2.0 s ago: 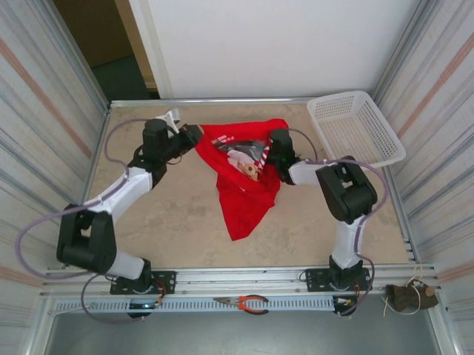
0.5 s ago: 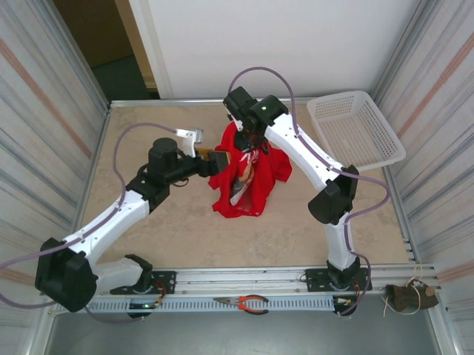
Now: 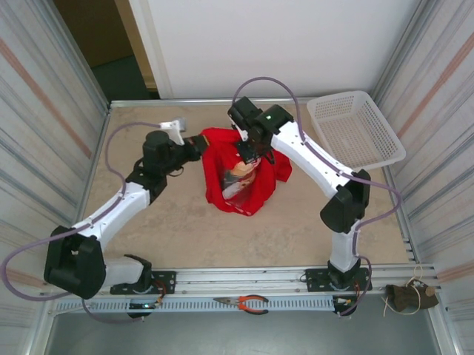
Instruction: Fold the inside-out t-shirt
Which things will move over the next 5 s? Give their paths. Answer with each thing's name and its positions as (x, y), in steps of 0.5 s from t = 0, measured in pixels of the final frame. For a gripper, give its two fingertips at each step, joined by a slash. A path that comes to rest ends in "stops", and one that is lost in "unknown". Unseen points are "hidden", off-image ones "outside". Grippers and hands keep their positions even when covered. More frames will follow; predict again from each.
red t-shirt: (241, 169) (240, 172) (243, 163) (247, 154) (261, 151) (281, 150) (270, 154) (254, 150) (259, 155) (255, 162) (241, 158)
robot's left gripper: (207, 139)/(208, 138) (198, 150)/(198, 150) (196, 162)/(204, 155) (211, 143)/(225, 143) (237, 144)/(243, 144) (193, 101)/(202, 102) (248, 140)/(268, 150) (204, 105)/(204, 105) (231, 127)/(249, 135) (231, 114)/(236, 116) (216, 97)/(216, 97)
robot's right gripper: (251, 154)/(251, 153) (244, 139)/(245, 139) (262, 72)/(262, 72) (238, 88)/(239, 88) (246, 74)/(246, 73) (279, 62)/(280, 62) (250, 74)/(250, 74) (266, 63)/(266, 63) (249, 66)/(249, 66) (235, 87)/(235, 87) (251, 58)/(262, 63)

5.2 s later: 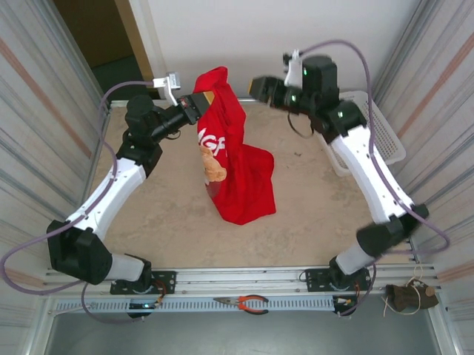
red t-shirt: (233, 155) (231, 154) (227, 131) (201, 121) (196, 117) (226, 104) (226, 111) (197, 146) (210, 164) (222, 183) (226, 191)
robot's left gripper: (213, 96)/(213, 96) (218, 100)/(218, 100) (201, 88)/(201, 88) (177, 35)/(177, 35) (196, 50)/(196, 50) (181, 14)/(181, 14) (183, 49)/(183, 49) (212, 63)/(218, 58) (213, 151)/(226, 146) (227, 188)/(247, 196) (234, 187)/(249, 196)
robot's right gripper: (251, 86)/(262, 90) (232, 136)/(246, 136) (252, 89)/(252, 89) (287, 60)/(290, 59) (200, 133)/(222, 126) (261, 39)/(262, 39) (246, 101)/(246, 100) (243, 147)/(243, 147) (262, 181)/(266, 182) (278, 192)/(292, 197) (270, 190)/(278, 193)

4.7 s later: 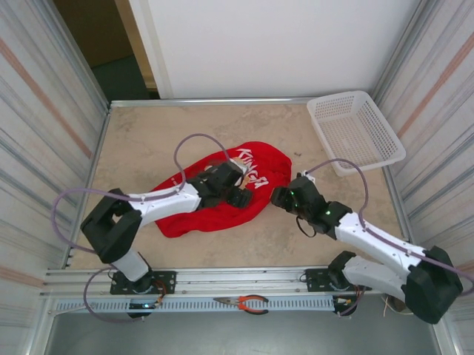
robot's left gripper: (228, 185)/(247, 195) (242, 183)/(242, 183) (242, 158)/(242, 158) (239, 159)/(239, 159) (231, 152)/(232, 153) (215, 156)/(227, 158) (234, 189)/(251, 193) (239, 173)/(242, 173) (245, 165)/(245, 166) stops
robot's right gripper: (276, 193)/(291, 198) (275, 196)/(275, 196) (270, 194)/(284, 197) (264, 187)/(283, 186) (259, 173)/(260, 173) (260, 175)/(260, 175) (260, 178)/(261, 178) (265, 171)/(266, 171) (271, 169)/(275, 171) (271, 168)/(288, 168) (252, 170)/(263, 167)

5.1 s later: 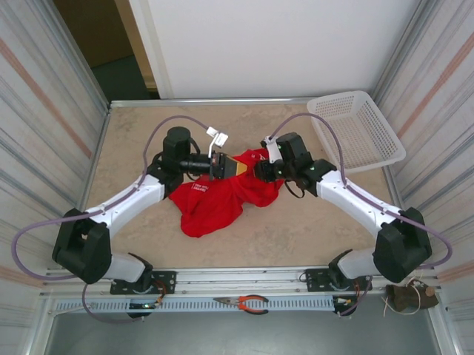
robot's left gripper: (245, 169)/(246, 169) (222, 155)/(226, 155) (227, 176)/(239, 181) (239, 176)/(250, 181) (243, 154)/(243, 154) (240, 131)/(240, 131) (242, 133)/(242, 132) (228, 135)/(228, 134) (221, 142)/(226, 137) (238, 170)/(248, 175) (236, 165)/(247, 170)
robot's right gripper: (255, 168)/(260, 167) (258, 173)/(258, 173) (254, 172)/(254, 172) (255, 172)/(255, 172) (253, 166)/(261, 166) (269, 165)/(279, 166) (248, 160)/(260, 159) (256, 160)/(256, 160) stops

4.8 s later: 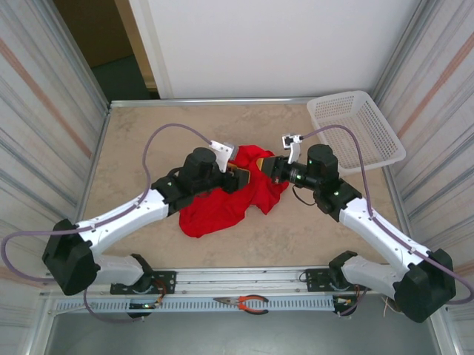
red t-shirt: (228, 190) (228, 190) (228, 190) (229, 188) (230, 184) (231, 184) (231, 183) (230, 187) (230, 186) (231, 185) (229, 176)
robot's left gripper: (237, 168)/(249, 174) (230, 152)/(240, 155) (236, 160)/(247, 164) (243, 153)/(244, 153) (236, 127)/(236, 127) (236, 127)/(236, 127) (230, 128)/(230, 128) (219, 139)/(224, 136) (236, 150)/(242, 150) (249, 136)/(249, 136) (256, 98)/(257, 98)
robot's right gripper: (258, 160)/(258, 160) (258, 161)/(259, 161) (258, 161)/(259, 161) (261, 164)/(261, 164) (277, 159)/(288, 161) (244, 152)/(260, 149) (256, 142)/(256, 142) (253, 152)/(253, 152) (253, 151)/(253, 151) (254, 152)/(258, 151) (264, 139)/(280, 133)

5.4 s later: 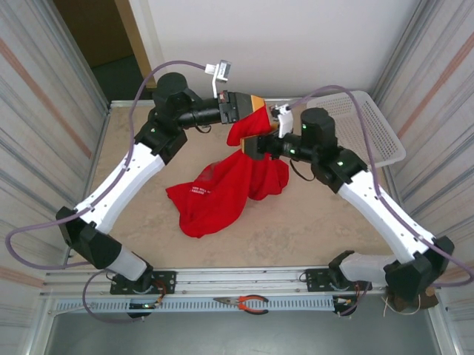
red t-shirt: (230, 177) (234, 172) (250, 161) (264, 152) (276, 122) (277, 137) (275, 135) (243, 134) (245, 156) (247, 160) (247, 160)
robot's left gripper: (262, 103)/(262, 103) (212, 117)/(218, 114) (221, 191)/(236, 196) (237, 166)/(237, 166) (184, 78)/(200, 85) (223, 172)/(240, 178) (248, 162)/(254, 165) (212, 112)/(213, 112) (224, 134)/(236, 134) (212, 178)/(229, 177) (200, 169)/(218, 168)
robot's right gripper: (243, 140)/(260, 131) (260, 124)/(261, 124) (268, 115)/(269, 115) (286, 103)/(286, 103) (319, 69)/(320, 69) (284, 86)/(285, 86) (288, 91)/(289, 91) (304, 98)/(305, 98) (295, 112)/(312, 121) (262, 182)/(281, 184) (251, 191)/(264, 191)

